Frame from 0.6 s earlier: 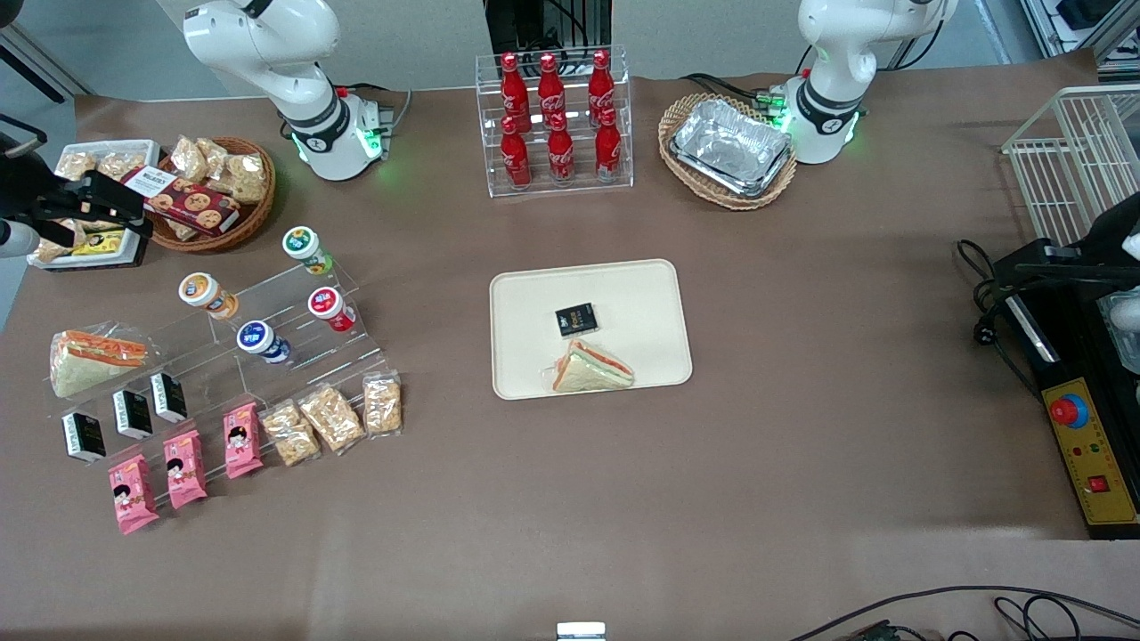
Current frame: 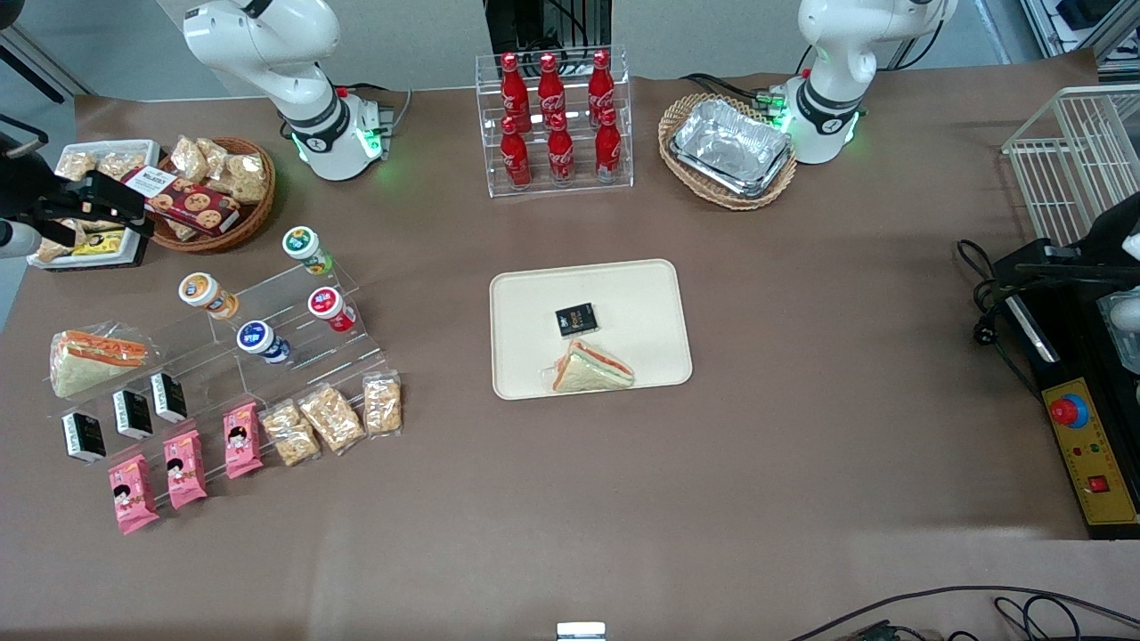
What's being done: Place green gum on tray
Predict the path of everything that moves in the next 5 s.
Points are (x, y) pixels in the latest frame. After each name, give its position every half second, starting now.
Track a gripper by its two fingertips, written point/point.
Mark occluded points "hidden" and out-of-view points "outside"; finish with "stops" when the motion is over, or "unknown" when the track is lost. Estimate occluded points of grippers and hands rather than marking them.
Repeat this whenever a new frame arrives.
green gum bottle: (308, 251) (308, 251) (308, 251) (308, 251) (308, 251) (308, 251) (308, 251) (308, 251) (307, 251) (306, 251) (272, 232)
gripper: (81, 240)/(153, 231) (110, 223)/(178, 214) (172, 229)/(235, 223) (222, 238)/(278, 235) (241, 240)/(294, 239) (258, 248)/(308, 248) (273, 250)/(321, 251) (277, 248)/(321, 249) (284, 248)/(317, 248) (285, 249)/(315, 249) (240, 221)/(275, 222)

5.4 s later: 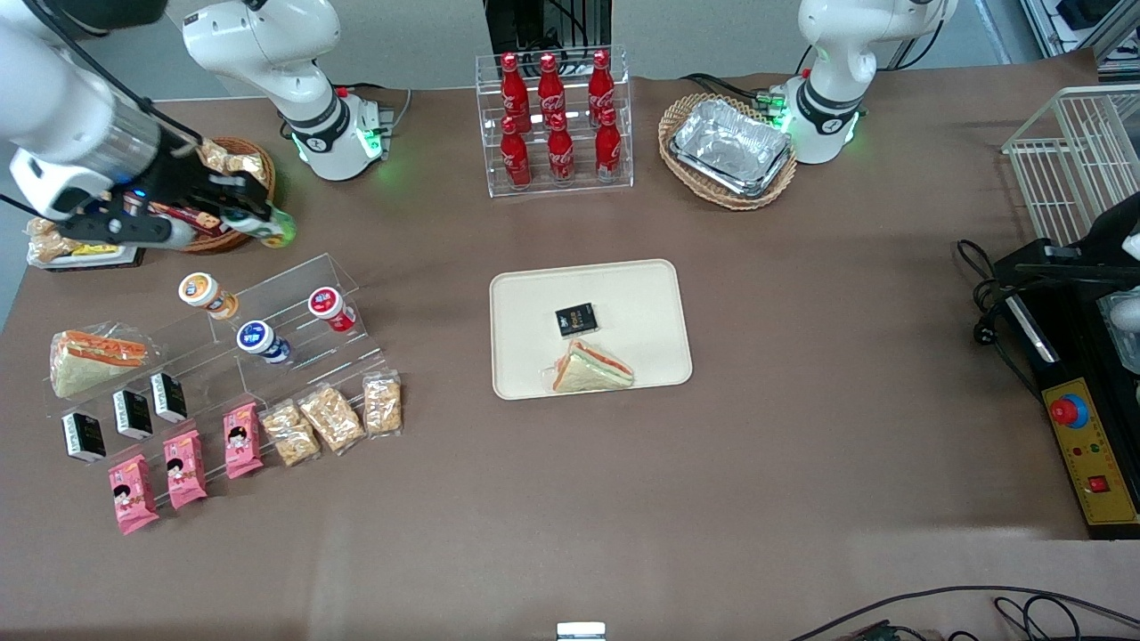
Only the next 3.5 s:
green gum bottle: (265, 223) (380, 229) (431, 250) (475, 273) (520, 296) stops
gripper: (230, 214)/(268, 214) (357, 218)/(392, 226) (446, 261)/(474, 274) (504, 278)/(528, 293) (510, 290)/(533, 305) (511, 286)/(536, 301) (504, 284)/(540, 305) (449, 212)/(503, 233)

